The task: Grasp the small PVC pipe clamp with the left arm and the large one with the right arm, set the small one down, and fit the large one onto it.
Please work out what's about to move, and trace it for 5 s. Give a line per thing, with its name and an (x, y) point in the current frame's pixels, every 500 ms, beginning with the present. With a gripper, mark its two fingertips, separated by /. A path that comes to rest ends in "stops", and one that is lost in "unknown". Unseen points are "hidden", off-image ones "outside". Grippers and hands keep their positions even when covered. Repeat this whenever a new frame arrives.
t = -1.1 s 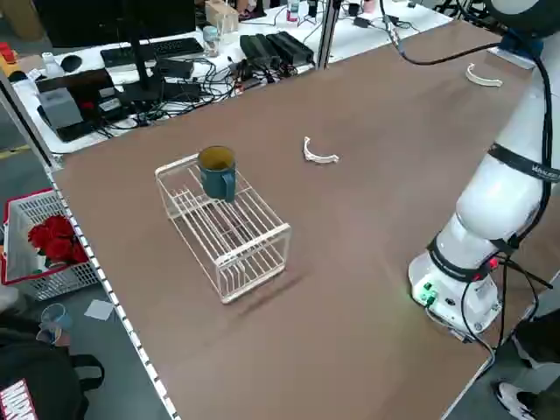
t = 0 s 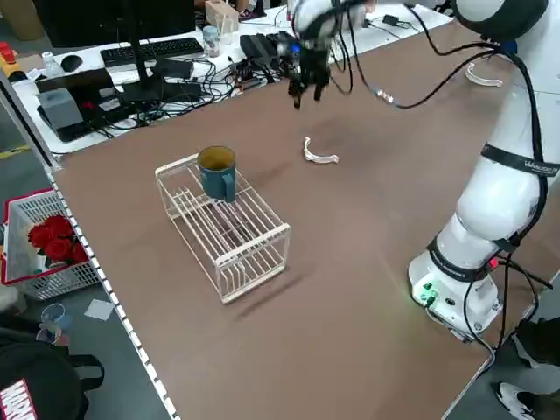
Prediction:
small white pipe clamp: (319, 153) (319, 153) (319, 153) (318, 152) (348, 140) (386, 125) (423, 110) (422, 119) stops
large white pipe clamp: (482, 77) (482, 77) (482, 77) (482, 77) hidden hidden hidden hidden hidden (431, 74) (427, 88)
left gripper: (297, 108)/(317, 100) (300, 145)/(318, 137) (301, 151)/(314, 145) (302, 156)/(310, 152) (334, 146)/(340, 141) (373, 130)/(378, 126) (411, 115)/(417, 111) (409, 122)/(416, 117) (371, 92)/(383, 86) (332, 62)/(350, 54) outside
right gripper: outside outside outside outside outside outside outside outside outside (416, 73)/(421, 70) (413, 87)/(418, 83)

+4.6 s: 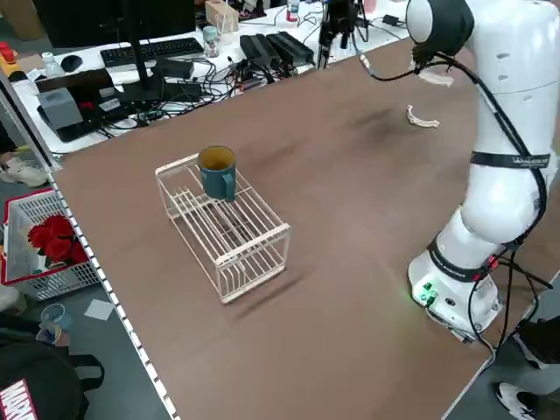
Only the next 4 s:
large white pipe clamp: (431, 74) (426, 91) (421, 108) (417, 121) stops
right gripper: (416, 73)/(421, 70) (412, 90)/(417, 87) (409, 107)/(414, 103) (407, 115)/(413, 111) (411, 87)/(422, 84) (416, 59)/(431, 57) (419, 36)/(438, 35) outside outside

